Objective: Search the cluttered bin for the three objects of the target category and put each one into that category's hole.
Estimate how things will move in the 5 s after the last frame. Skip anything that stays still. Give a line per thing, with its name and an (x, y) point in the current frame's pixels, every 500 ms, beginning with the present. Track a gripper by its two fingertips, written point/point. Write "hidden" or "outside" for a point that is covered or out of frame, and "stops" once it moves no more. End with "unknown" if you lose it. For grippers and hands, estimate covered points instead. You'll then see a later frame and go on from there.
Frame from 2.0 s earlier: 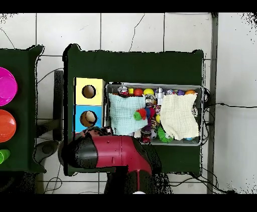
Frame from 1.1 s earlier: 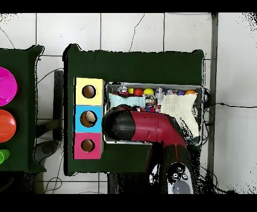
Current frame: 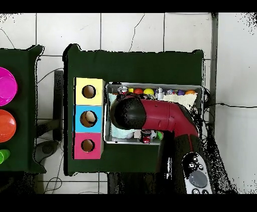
gripper: (130, 96)/(139, 96) (130, 91)/(139, 90) (132, 92)/(141, 91) (129, 92)/(138, 90) (128, 92)/(136, 90) (125, 98)/(132, 96) (123, 105)/(130, 103) (125, 106)/(132, 103) (126, 106)/(132, 103) (130, 105)/(130, 105) (130, 105)/(130, 105)

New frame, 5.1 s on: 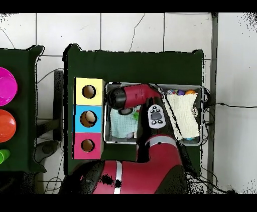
light blue cloth: (127, 114) (130, 116) (137, 111) (138, 109) (137, 108) (141, 108) (143, 109) (144, 110) stops
gripper: (130, 105)/(130, 105) (139, 106)/(139, 106) (154, 107)/(154, 107) (152, 102)/(152, 102) (150, 104)/(150, 104) (152, 107)/(152, 107) (154, 112)/(159, 111) (154, 113)/(163, 111) (146, 106)/(155, 103) (132, 96)/(140, 94) (118, 92)/(126, 89)

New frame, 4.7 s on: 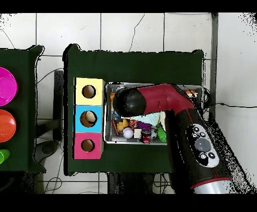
gripper: (124, 94)/(133, 91) (115, 92)/(123, 89) (111, 95)/(118, 92) (109, 99)/(117, 96) (110, 104)/(117, 100) (113, 107)/(120, 104) (117, 109)/(124, 106) (116, 111)/(123, 109) (117, 112)/(124, 109) (119, 110)/(123, 109) (119, 110)/(123, 109)

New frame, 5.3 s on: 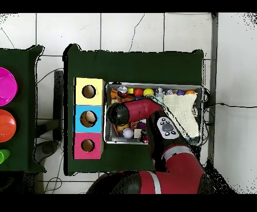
clear plastic wrapper: hidden hidden (118, 106) (116, 102) (96, 102) (77, 111) (77, 116) (78, 114) (78, 109) (79, 106) (81, 105)
gripper: (119, 110)/(123, 109) (121, 111)/(124, 110) (123, 108)/(127, 107) (115, 101)/(119, 100) (92, 101)/(96, 98) (78, 111)/(81, 108) (80, 117)/(83, 115) (80, 115)/(83, 113) (80, 107)/(83, 105) (81, 104)/(84, 102) (81, 104)/(85, 102)

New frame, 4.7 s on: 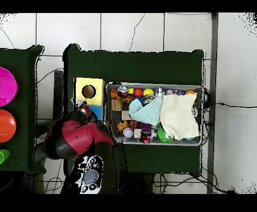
clear plastic wrapper: (80, 105) (83, 105) (92, 106) (95, 109) (92, 110) (83, 111) (79, 111) (79, 112) (81, 113) stops
gripper: (81, 104)/(85, 102) (83, 104)/(86, 102) (94, 105)/(98, 103) (96, 109)/(100, 107) (92, 109)/(96, 107) (83, 110)/(87, 108) (80, 110)/(84, 108) (80, 111)/(84, 110) (82, 114)/(86, 112) stops

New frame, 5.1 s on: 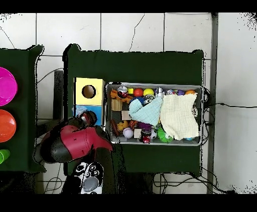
clear plastic wrapper: (81, 113) (84, 114) (87, 114) (84, 112) (83, 112) (85, 113) (85, 113) (86, 113) hidden hidden hidden
gripper: (82, 114)/(85, 112) (85, 115)/(89, 113) (89, 115)/(92, 113) (84, 111)/(88, 108) (84, 110)/(88, 108) (86, 112)/(89, 110) (88, 113)/(91, 111) (88, 113)/(92, 111) (92, 115)/(99, 112) stops

